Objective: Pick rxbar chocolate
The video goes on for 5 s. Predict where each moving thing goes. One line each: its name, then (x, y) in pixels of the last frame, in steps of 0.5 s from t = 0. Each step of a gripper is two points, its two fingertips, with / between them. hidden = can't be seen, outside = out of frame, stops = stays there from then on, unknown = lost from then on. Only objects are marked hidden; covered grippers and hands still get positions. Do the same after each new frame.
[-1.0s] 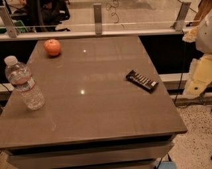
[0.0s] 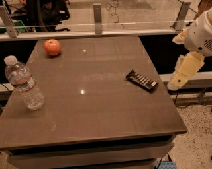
black chocolate RXBAR: (142, 81) (142, 81) (142, 81) (142, 81) (142, 81) (142, 82) (142, 83) (145, 86) (148, 86) (148, 77) (143, 62)
robot gripper with yellow fingers: (171, 88)/(174, 40) (152, 88)/(158, 46) (139, 95)/(146, 55) (130, 101)/(138, 64) (131, 102)/(137, 69) (133, 100)/(138, 72) (133, 94)/(136, 75) (134, 92)/(136, 80) (137, 90)/(138, 80) (136, 79)/(138, 69) (132, 63)/(134, 53)

